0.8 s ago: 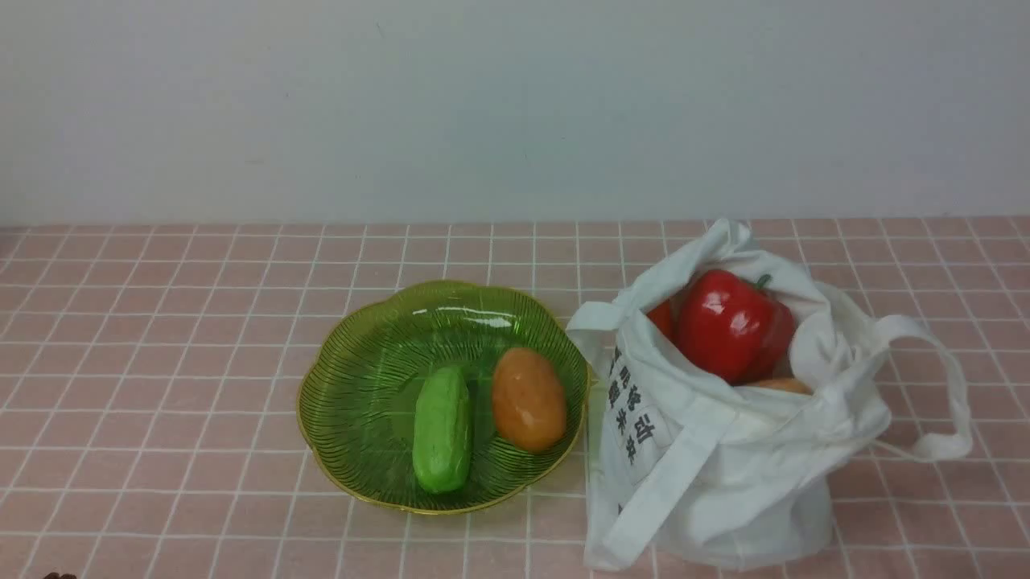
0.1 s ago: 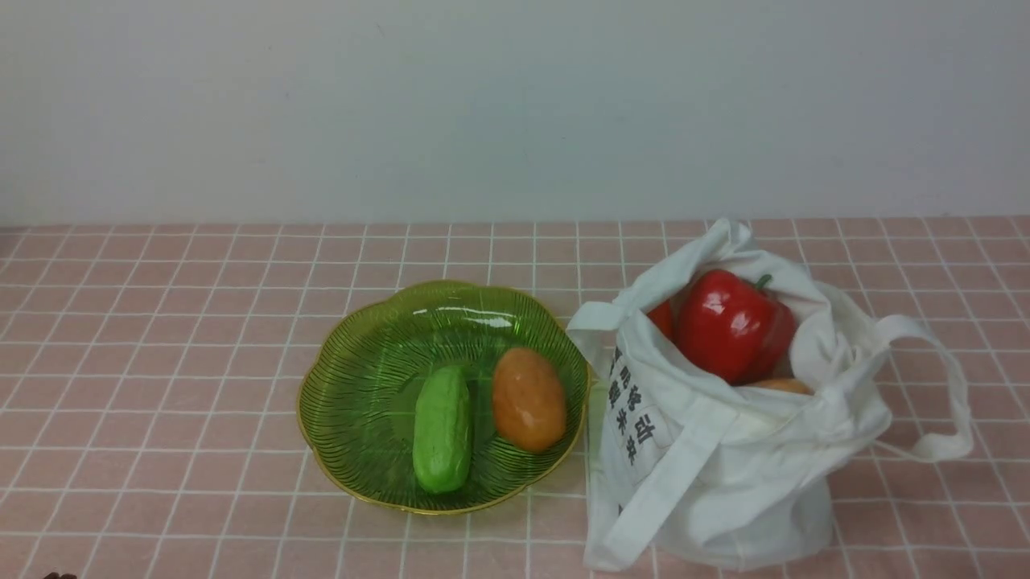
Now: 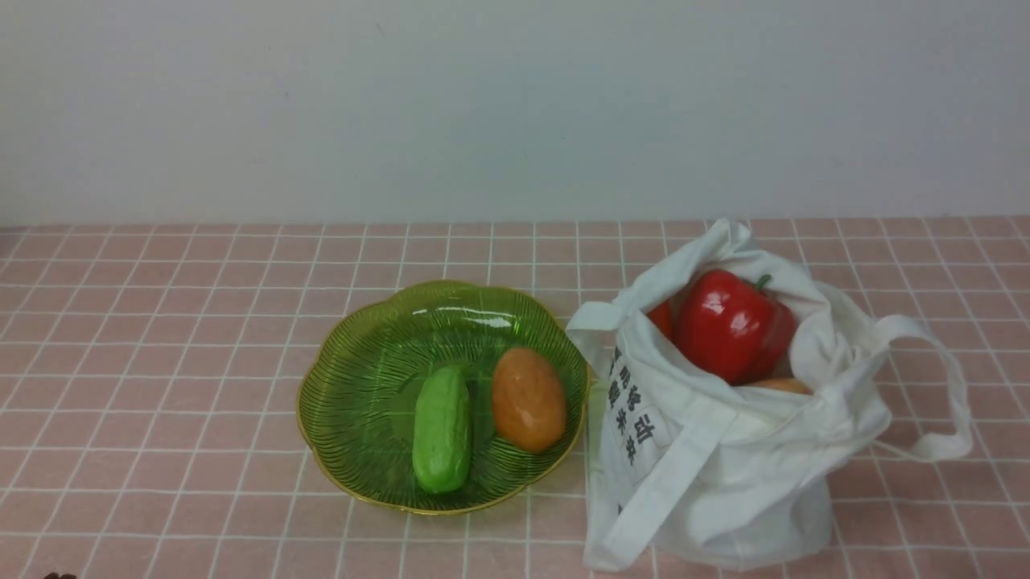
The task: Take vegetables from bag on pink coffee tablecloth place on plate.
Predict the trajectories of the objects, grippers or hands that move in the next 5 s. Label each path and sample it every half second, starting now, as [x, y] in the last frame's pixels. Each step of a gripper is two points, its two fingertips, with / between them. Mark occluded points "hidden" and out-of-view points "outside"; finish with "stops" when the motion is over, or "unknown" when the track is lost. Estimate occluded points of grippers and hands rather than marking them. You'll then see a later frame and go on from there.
red bell pepper: [734, 326] [734, 326] [734, 326] [734, 326] [734, 326] [734, 328] [733, 330] [732, 330] [730, 331] [730, 331] [775, 262]
robot's right gripper: outside outside outside [837, 258]/[838, 258] [735, 300]/[787, 293] [705, 312]/[770, 307] [755, 281]/[755, 281] [760, 271]/[764, 270] [736, 285]/[773, 281] [739, 289]/[745, 289] [784, 200]/[788, 200]

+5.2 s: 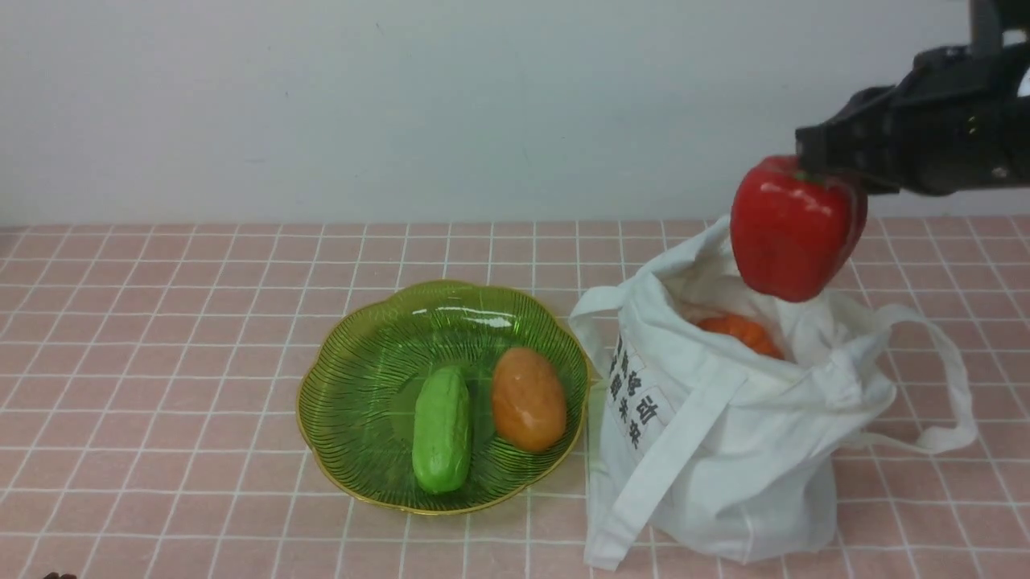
red bell pepper: [797, 227] [558, 265] [415, 298] [413, 323] [412, 347] stops
green cucumber: [441, 428] [441, 428] [445, 429] [456, 432] [467, 434] stops
robot's right gripper: [811, 144]/[816, 143] [530, 70]/[535, 69] [374, 264]/[378, 262] [363, 323]/[392, 310] [531, 130]/[542, 126] outside outside outside outside outside outside

